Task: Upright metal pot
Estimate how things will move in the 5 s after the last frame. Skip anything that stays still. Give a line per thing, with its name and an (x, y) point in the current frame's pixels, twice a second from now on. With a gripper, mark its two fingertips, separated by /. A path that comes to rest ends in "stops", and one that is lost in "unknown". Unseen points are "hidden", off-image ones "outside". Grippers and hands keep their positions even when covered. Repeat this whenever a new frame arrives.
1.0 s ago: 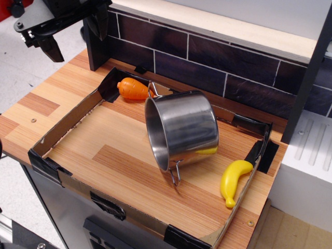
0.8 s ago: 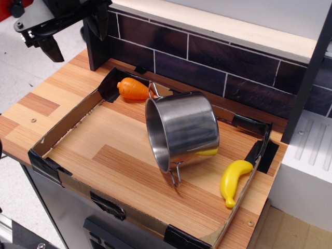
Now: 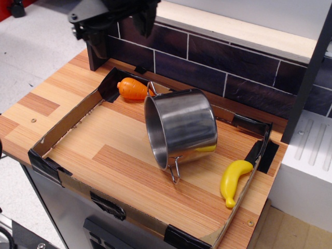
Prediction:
stainless steel pot: (181, 128) (181, 129) (182, 131) (181, 130) (169, 125) (150, 123) (120, 123) (122, 127) (123, 131) (131, 119) (145, 123)
black robot gripper: (102, 58)/(146, 37) (126, 80)/(167, 65) (125, 95)/(164, 86) (137, 99)/(155, 94) (135, 88)/(146, 85) (115, 82)/(125, 79) (92, 80)/(102, 77) (105, 81)/(114, 78) (117, 82)/(127, 78) (110, 71)/(129, 63) (113, 61)/(155, 51)

